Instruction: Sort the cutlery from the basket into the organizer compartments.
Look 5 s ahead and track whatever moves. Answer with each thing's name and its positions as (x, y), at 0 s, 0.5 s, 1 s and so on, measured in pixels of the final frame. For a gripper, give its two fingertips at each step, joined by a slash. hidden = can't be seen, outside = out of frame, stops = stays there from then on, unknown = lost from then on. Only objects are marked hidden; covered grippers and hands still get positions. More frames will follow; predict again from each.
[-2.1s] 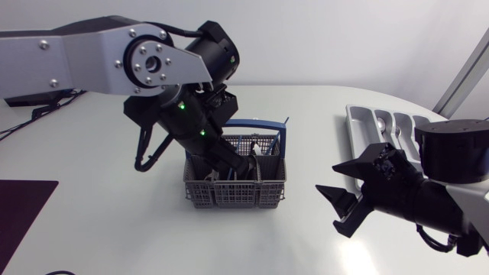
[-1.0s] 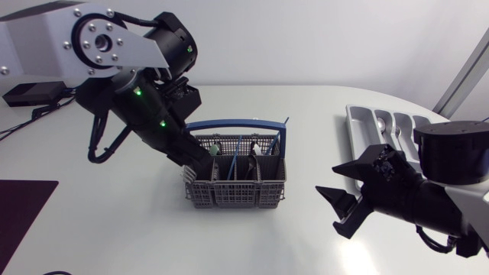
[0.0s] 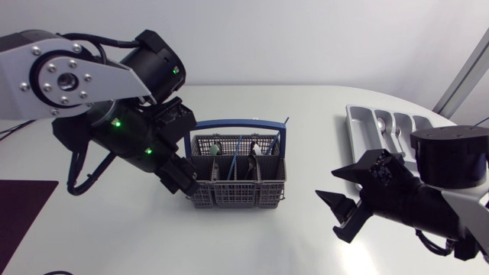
metal fork: (199, 178) (199, 178) (198, 178) (195, 176) (188, 166) (186, 159) (228, 184) (255, 205) (262, 209) (264, 209) (280, 198)
robot's left gripper: (176, 176)/(189, 189) (185, 179)/(191, 186) (192, 181)/(193, 182) (185, 184)/(185, 184) (171, 165)/(171, 165) (171, 166)/(171, 167) (203, 193)/(203, 193) (232, 213)/(232, 213) (236, 218)/(236, 219) (236, 218)/(236, 218) (231, 144)/(236, 170)
robot's right gripper: (315, 195)/(332, 175) (315, 198)/(332, 178) (315, 199)/(332, 179) (315, 199)/(332, 179) (316, 198)/(334, 176) (324, 189)/(343, 159) (294, 213)/(307, 169) (267, 222)/(275, 185) (263, 214)/(266, 199) (259, 210)/(259, 208) (272, 208)/(272, 207)

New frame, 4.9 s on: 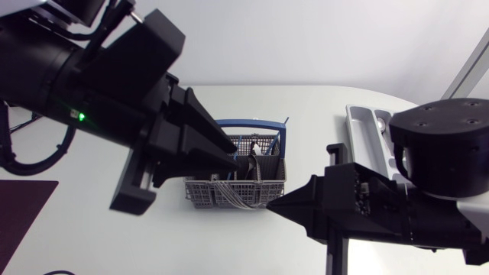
metal fork: (267, 205) (331, 171) (383, 143) (410, 127) (412, 122) (411, 126) (407, 134) (402, 140) stops
robot's left gripper: (235, 163)/(238, 181) (205, 115)/(220, 145) (192, 132)/(208, 160) (193, 141)/(209, 170) (191, 157)/(207, 186) (193, 157)/(209, 187) (191, 154)/(211, 191) (193, 159)/(212, 198) (211, 157)/(231, 193) (220, 164)/(243, 188) (217, 153)/(240, 171)
robot's right gripper: (267, 209)/(267, 208) (325, 182)/(325, 182) (384, 155)/(384, 155) (408, 132)/(408, 132) (411, 123)/(411, 123) (410, 129)/(410, 129) (405, 137)/(409, 137) (397, 127)/(417, 126) (375, 120)/(399, 113) (370, 136)/(394, 128) (368, 143)/(392, 136)

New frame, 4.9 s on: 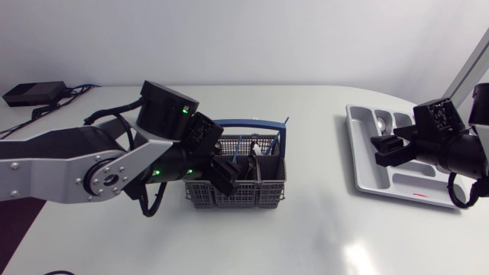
blue chopstick: (234, 160) (233, 161) (232, 161) (231, 161) (225, 165) (223, 156) (224, 132) (230, 116) (238, 122) (242, 120) (241, 126)
robot's left gripper: (219, 157)/(241, 176) (222, 150)/(244, 164) (229, 149)/(244, 158) (236, 153)/(238, 154) (232, 153)/(232, 153) (226, 147)/(227, 147) (225, 108)/(225, 108) (234, 93)/(234, 93) (240, 96)/(240, 96) (243, 97)/(243, 97) (240, 97)/(248, 98)
robot's right gripper: (369, 141)/(393, 133) (365, 149)/(388, 141) (363, 151)/(386, 143) (363, 155)/(386, 146) (364, 154)/(388, 145) (356, 160)/(379, 148) (336, 168)/(356, 147) (289, 172)/(302, 147) (254, 151)/(265, 136) (236, 145)/(243, 137) (238, 147)/(239, 146)

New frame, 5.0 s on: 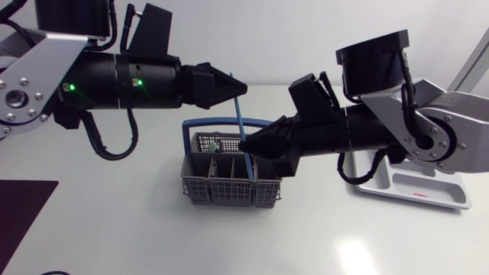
blue chopstick: (241, 126) (290, 135) (377, 125) (381, 136) (372, 143) (359, 148) stops
robot's left gripper: (240, 97)/(248, 98) (192, 73)/(219, 70) (218, 106)/(245, 136) (240, 135)/(246, 178) (247, 147)/(242, 186) (251, 147)/(243, 184) (250, 158)/(246, 175) (252, 165)/(248, 177) (252, 157)/(247, 171) (252, 153)/(247, 167) (252, 155)/(249, 161)
robot's right gripper: (238, 147)/(239, 146) (286, 155)/(287, 155) (369, 141)/(370, 141) (378, 149)/(379, 149) (370, 151)/(370, 151) (366, 154)/(371, 155) (361, 153)/(376, 154) (358, 152)/(374, 152) stops

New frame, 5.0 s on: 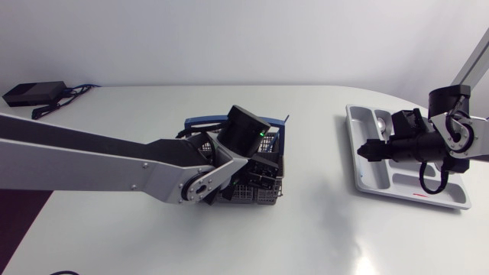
robot's left gripper: (252, 155)/(249, 161) (249, 160)/(248, 162) (245, 154)/(245, 156) (248, 148)/(243, 161) (249, 158)/(240, 173) (253, 155)/(244, 170) (255, 163)/(249, 171) (252, 167)/(251, 168) (252, 154)/(252, 154) (248, 122)/(248, 122) (277, 122)/(277, 122)
robot's right gripper: (356, 153)/(372, 154) (356, 155)/(372, 155) (360, 149)/(378, 147) (356, 151)/(374, 148) (356, 150)/(374, 147) (355, 151)/(373, 148) (353, 151)/(371, 148) (352, 152)/(370, 149) (355, 149)/(373, 146) (361, 145)/(381, 138) (336, 151)/(358, 134)

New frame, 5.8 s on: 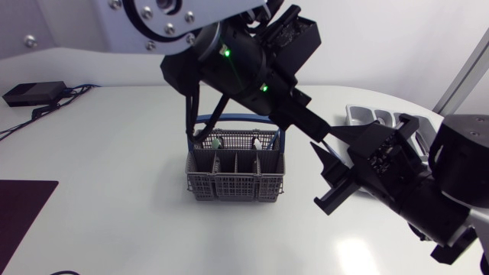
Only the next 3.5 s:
small metal spoon: (327, 147) (323, 150) (322, 152) (341, 152) (376, 161) (405, 173) (428, 183) (424, 189)
robot's left gripper: (299, 126)/(299, 126) (299, 133)/(299, 133) (298, 132)/(299, 133) (266, 92)/(299, 111) (208, 96)/(239, 119) (187, 126)/(213, 152) (174, 137)/(200, 166) (167, 149)/(192, 181)
robot's right gripper: (310, 145)/(326, 130) (311, 142)/(318, 135) (311, 141)/(311, 141) (321, 149)/(321, 149) (369, 160)/(369, 160) (407, 171)/(407, 171) (419, 186)/(419, 186) (420, 191)/(424, 182)

